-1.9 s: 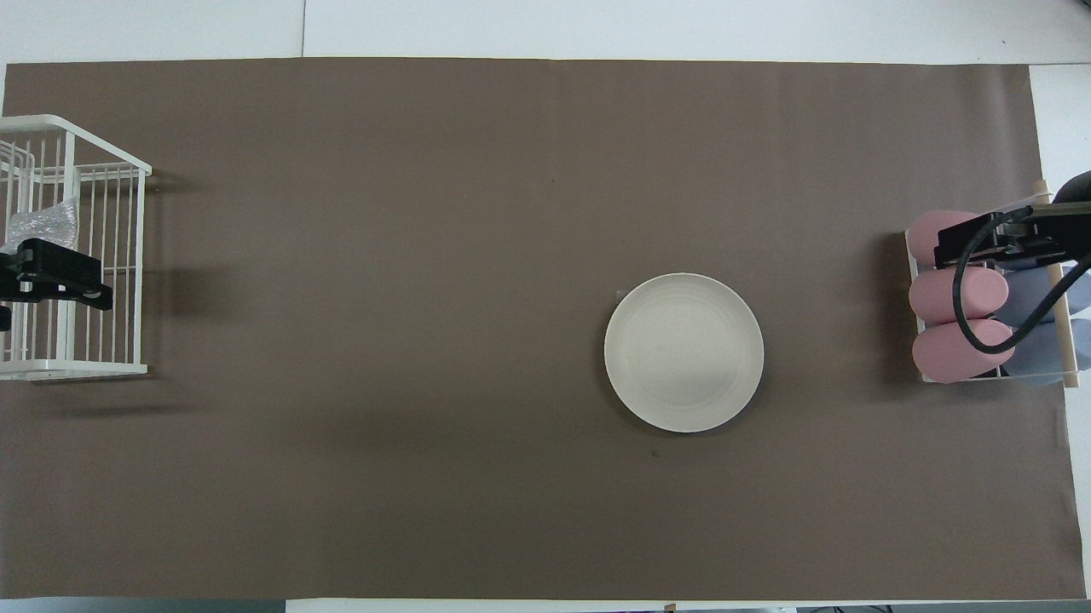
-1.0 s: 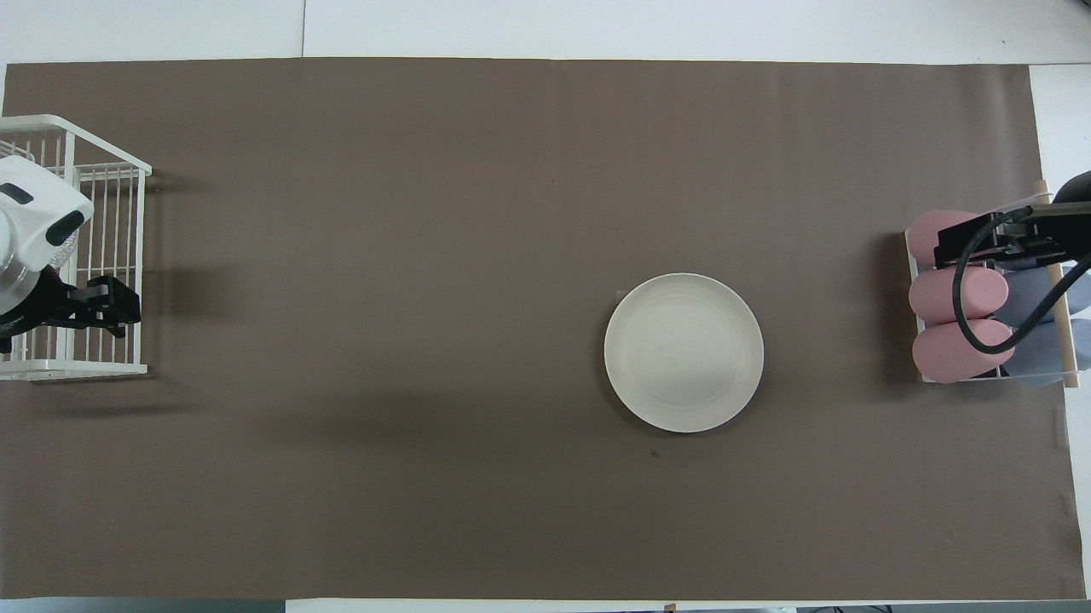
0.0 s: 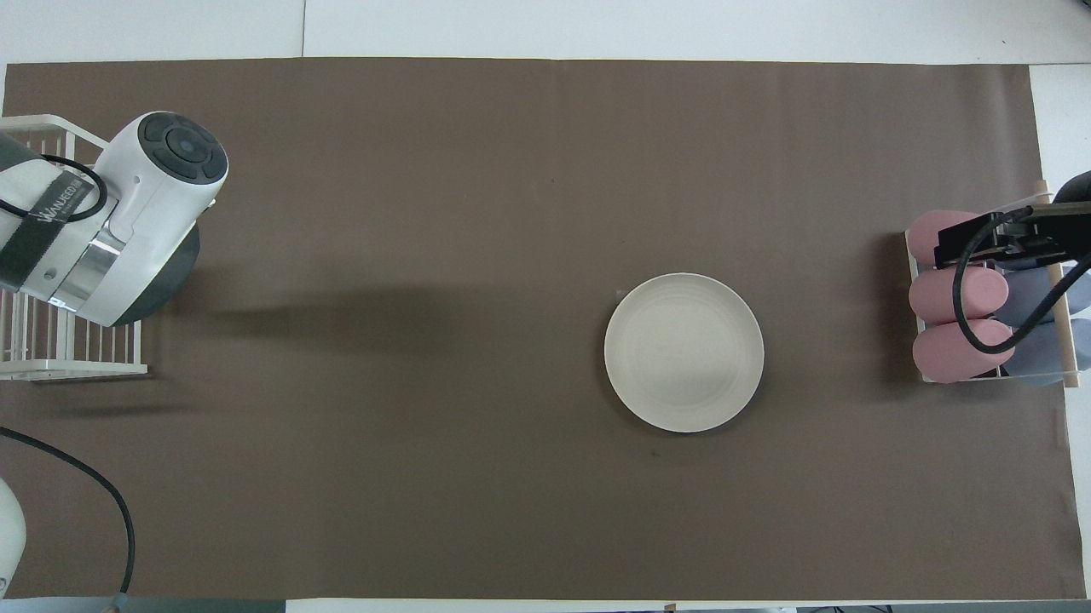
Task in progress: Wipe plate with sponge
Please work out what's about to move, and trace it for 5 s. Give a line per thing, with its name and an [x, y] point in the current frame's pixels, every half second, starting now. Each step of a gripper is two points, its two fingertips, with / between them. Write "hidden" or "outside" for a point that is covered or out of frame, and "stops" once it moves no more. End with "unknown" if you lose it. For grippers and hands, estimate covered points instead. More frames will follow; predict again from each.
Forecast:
silver mesh sponge: hidden hidden hidden hidden hidden [29, 289] [71, 303] [131, 262] [187, 243] [309, 297] [392, 351]
robot's left gripper: [113, 276]/[21, 263] [109, 265]/[20, 249] [99, 253]/[11, 234] [89, 253]/[18, 237] [45, 241]/[40, 240] [29, 253]/[24, 252] [73, 289]/[68, 290] [99, 243]/[96, 246] [176, 234]/[175, 237] [285, 298]/[284, 300] [376, 368]/[376, 367]
robot's right gripper: [1038, 253]/[943, 256] [1038, 253]/[943, 256] [1038, 253]/[943, 256] [1038, 253]/[943, 256] [1038, 253]/[943, 256] [1027, 270]/[933, 254] [1001, 278]/[916, 241] [912, 298]/[848, 235] [733, 341]/[703, 254] [557, 354]/[551, 263] [417, 365]/[424, 274]

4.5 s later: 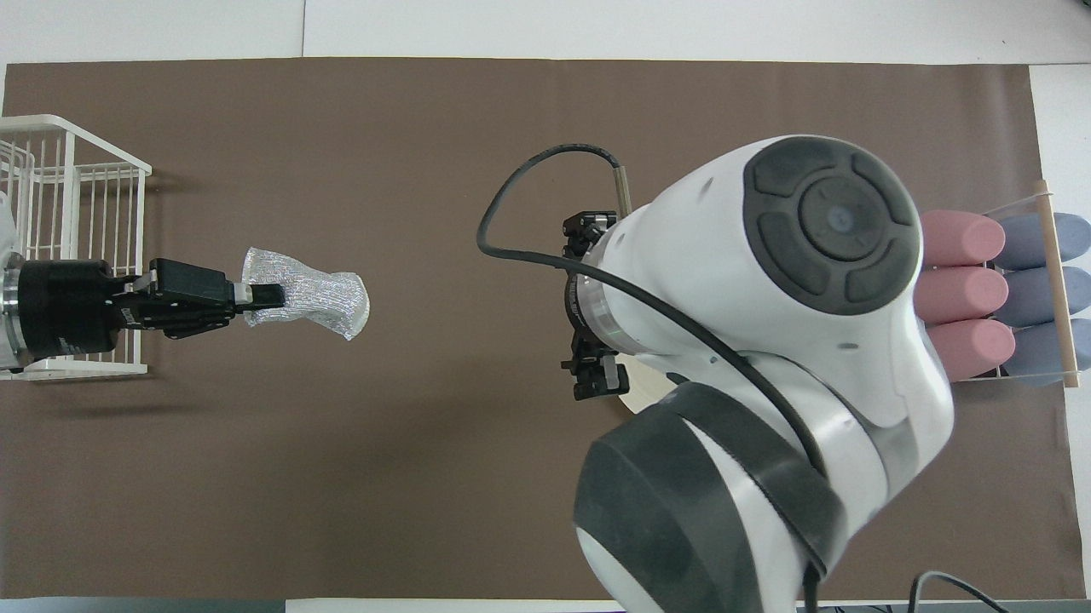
silver mesh sponge: [305, 295] [392, 351] [391, 354] [389, 356] [382, 356] [377, 358] [375, 361] [387, 373] [416, 388] [448, 400] [583, 388]
robot's left gripper: [280, 295]/[279, 297] [373, 365]/[373, 364] [378, 383]/[378, 381] [360, 369]/[361, 368] [361, 369]/[361, 368] [362, 372]/[362, 371] [364, 377]/[364, 375] [357, 382]/[359, 377] [342, 389]/[341, 380] [306, 391]/[298, 381] [274, 406]/[251, 392]
robot's right gripper: [565, 357]/[559, 265] [421, 362]/[428, 271] [425, 396]/[430, 309] [436, 417]/[441, 331] [419, 407]/[424, 322] [401, 411]/[404, 345] [399, 377]/[400, 365] [407, 380]/[407, 368] [454, 396]/[453, 385] [489, 396]/[485, 386] [664, 369]/[658, 361]

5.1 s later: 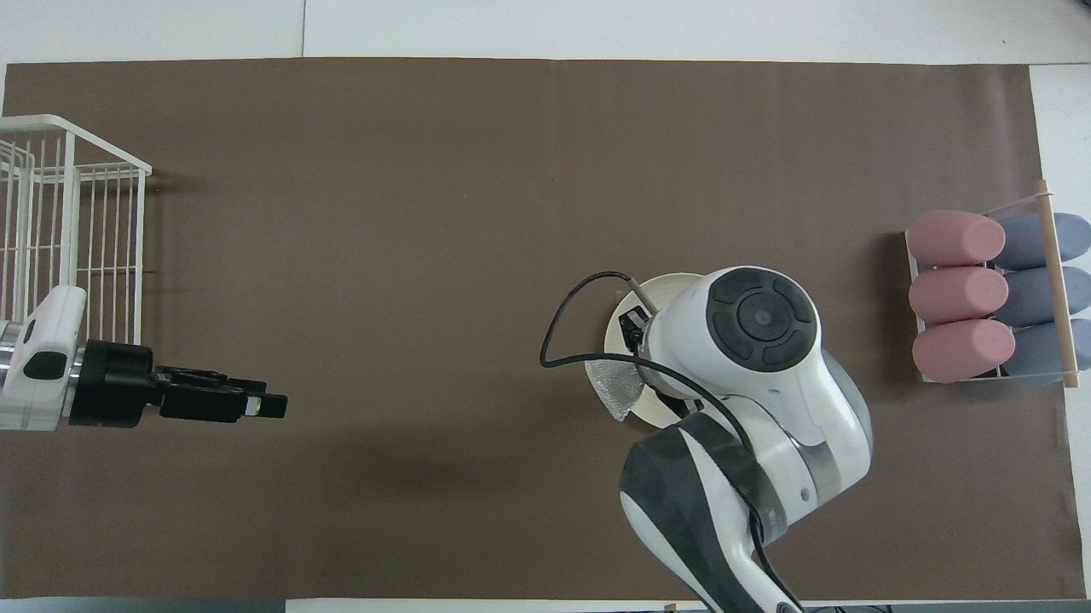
silver mesh sponge: [619, 383] [660, 391] [678, 378] [701, 365] [660, 382] [675, 375] [697, 366] [671, 376] [591, 330] [501, 319] [462, 333]
robot's left gripper: [264, 408]/[238, 393] [238, 412]/[199, 394] [240, 398]/[189, 395] [230, 380]/[177, 379] [220, 371]/[166, 372] [209, 376]/[148, 379] [223, 378]/[161, 378] [224, 378]/[161, 378] [226, 377]/[164, 378] [247, 369]/[190, 380] [300, 348]/[273, 374]
robot's right gripper: [675, 367]/[670, 359] [681, 375]/[676, 368] [678, 365]/[673, 358] [717, 347]/[711, 341] [656, 371]/[652, 364] [707, 347]/[702, 341] [702, 348]/[697, 342] [676, 357]/[670, 351] [618, 320]/[614, 311] [533, 317]/[530, 306] [489, 341]/[487, 329]

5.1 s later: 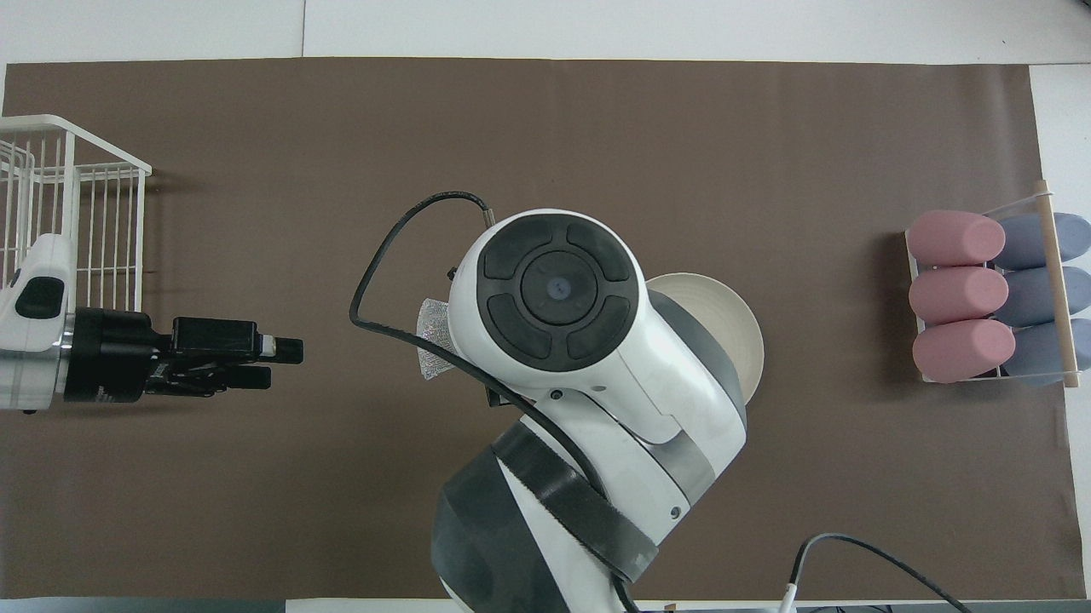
silver mesh sponge: [453, 335] [455, 334] [455, 334] [456, 334] [461, 333] [436, 337] [355, 350] [273, 363] [191, 376] [53, 375] hidden
robot's left gripper: [303, 340]/[285, 372] [371, 322]/[370, 359] [444, 318]/[436, 353] [448, 325]/[447, 333] [447, 325]/[447, 328] [441, 322]/[441, 325] [355, 332]/[354, 334] [281, 349]/[279, 350] [165, 363]/[162, 364] [48, 351]/[43, 351] outside
robot's right gripper: [489, 340]/[488, 328] [490, 339]/[488, 327] [490, 339]/[488, 327] [490, 339]/[489, 327] [497, 353]/[492, 303] [593, 314]/[567, 230] [723, 281]/[670, 209] [723, 281]/[670, 209] [746, 281]/[685, 215] stops

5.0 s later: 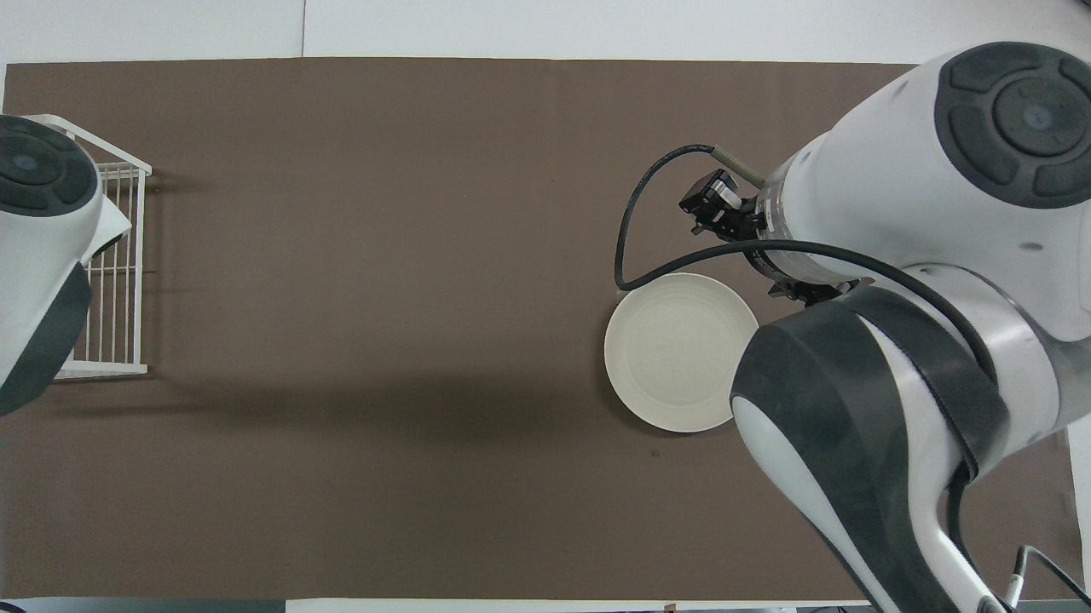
robot's left gripper: outside outside [38, 247]/[34, 245] [42, 241]/[38, 240] [47, 240]/[36, 237] [83, 248]/outside [83, 257]/outside [83, 264]/outside [91, 312]/outside [81, 314]/outside [62, 294]/outside
robot's right gripper: [752, 282]/[689, 217] [776, 290]/[707, 231] [865, 327]/[798, 257] [971, 298]/[883, 267] [998, 282]/[908, 281] [1032, 273]/[942, 279] [1040, 274]/[950, 278] [1040, 274]/[949, 278] [1040, 274]/[950, 278] [1046, 274]/[954, 278] [1051, 270]/[958, 274]

